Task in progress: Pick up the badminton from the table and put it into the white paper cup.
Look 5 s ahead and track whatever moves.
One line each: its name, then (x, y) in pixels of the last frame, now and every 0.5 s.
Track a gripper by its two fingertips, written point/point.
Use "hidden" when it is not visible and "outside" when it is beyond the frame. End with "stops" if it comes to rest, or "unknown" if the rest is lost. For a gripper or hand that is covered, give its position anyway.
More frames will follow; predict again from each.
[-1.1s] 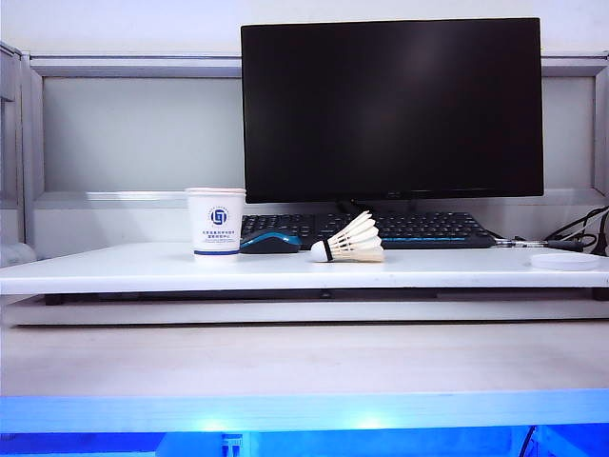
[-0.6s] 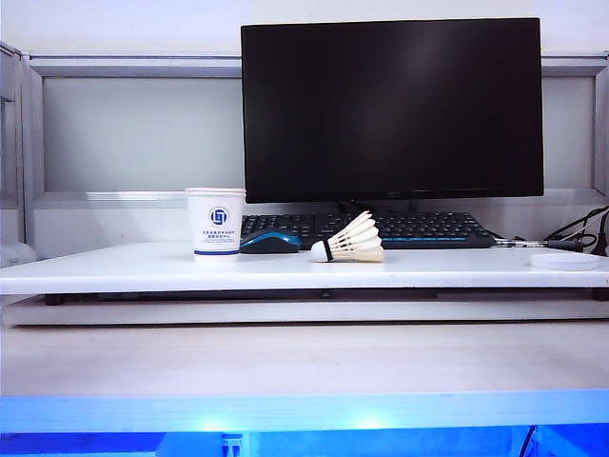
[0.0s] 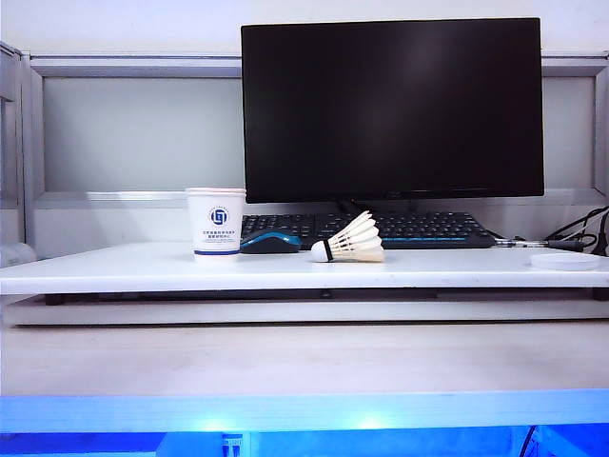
white badminton shuttlecock: (351, 242) (351, 242) (351, 242) (351, 242) (351, 242) (350, 242) (343, 235) (329, 206) (306, 148) (259, 132) (251, 141)
robot's right gripper: outside (425, 93)/(484, 136) (358, 165)/(410, 204) (346, 183)/(395, 221) (343, 193)/(389, 230) (336, 211)/(376, 244) (352, 216)/(354, 217) (335, 180)/(337, 182) (312, 124)/(314, 126) (263, 104)/(264, 106) (261, 117)/(263, 119)

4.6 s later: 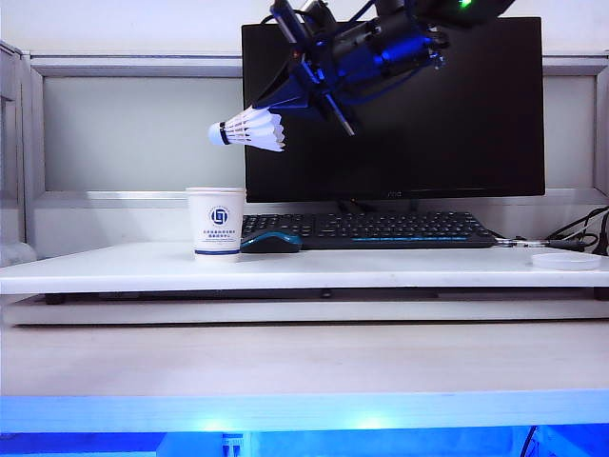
white badminton shuttlecock: (248, 129) (252, 146) (238, 179) (217, 215) stops
robot's right gripper: (256, 105)/(258, 107) (261, 127)/(263, 128) (249, 112)/(255, 120) (241, 99)/(259, 118) (238, 82)/(269, 116) (301, 56)/(303, 57) outside outside outside outside outside

